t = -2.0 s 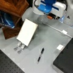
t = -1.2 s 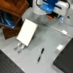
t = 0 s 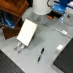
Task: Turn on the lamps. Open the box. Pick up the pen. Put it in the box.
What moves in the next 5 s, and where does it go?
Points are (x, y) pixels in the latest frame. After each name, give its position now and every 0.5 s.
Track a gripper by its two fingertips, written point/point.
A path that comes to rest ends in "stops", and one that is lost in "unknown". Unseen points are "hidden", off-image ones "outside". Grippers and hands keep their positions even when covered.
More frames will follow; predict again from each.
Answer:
gripper: (58, 13)/(68, 16) (59, 16)/(69, 20) (62, 19)/(71, 22) (62, 18)/(71, 22) (63, 18)/(70, 21) (66, 20)/(67, 20) (66, 22)/(66, 22) (65, 24)/(65, 24) (64, 26)/(64, 26) (63, 29)/(63, 29) (63, 31)/(63, 31)

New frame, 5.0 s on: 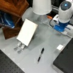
gripper: (63, 31)/(63, 31) (62, 32)/(62, 32) (62, 32)/(62, 32) (62, 30)/(62, 30) (63, 26)/(63, 26) (63, 21)/(63, 21) (63, 21)/(64, 22) (61, 20)/(67, 22) (59, 19)/(68, 23) (57, 22)/(66, 25) (55, 27)/(65, 31)

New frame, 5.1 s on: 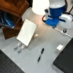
gripper: (55, 28)/(64, 32) (52, 34)/(61, 38) (52, 38)/(61, 41) (52, 40)/(61, 42) (53, 44)/(61, 45) (54, 45)/(63, 45) (57, 48)/(65, 47) (59, 49)/(67, 47) (59, 48)/(67, 46) (59, 48)/(67, 46) (60, 48)/(66, 47)

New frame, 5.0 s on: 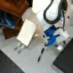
black box lid with white handle: (69, 58) (69, 58) (69, 58) (70, 57) (70, 57) (69, 57) (69, 58) stops
gripper: (60, 48)/(66, 47) (62, 48)/(64, 48) (62, 47)/(63, 47) (64, 44)/(64, 44) (65, 41)/(66, 40) (68, 37)/(69, 37) (71, 35)/(71, 35) (70, 34)/(70, 34) (63, 35)/(69, 35) (55, 39)/(65, 39) (53, 43)/(61, 42)

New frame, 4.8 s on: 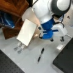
black box lid with white handle: (69, 58) (69, 58) (69, 58) (69, 58) (69, 58) (69, 58) (69, 58) (69, 58) (69, 57) (70, 57) (71, 56)
gripper: (54, 41)/(62, 41) (53, 44)/(61, 43) (54, 47)/(61, 45) (56, 48)/(63, 45) (58, 49)/(65, 46) (59, 49)/(66, 46) (60, 49)/(65, 46) (62, 48)/(63, 47) (62, 48)/(63, 47) (63, 45)/(64, 45) (67, 42)/(68, 42)

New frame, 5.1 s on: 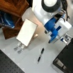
black box lid with white handle: (71, 56) (72, 55) (72, 55) (72, 55) hidden hidden hidden hidden hidden hidden hidden
gripper: (67, 42)/(68, 41) (72, 40)/outside outside outside outside outside outside outside outside outside outside

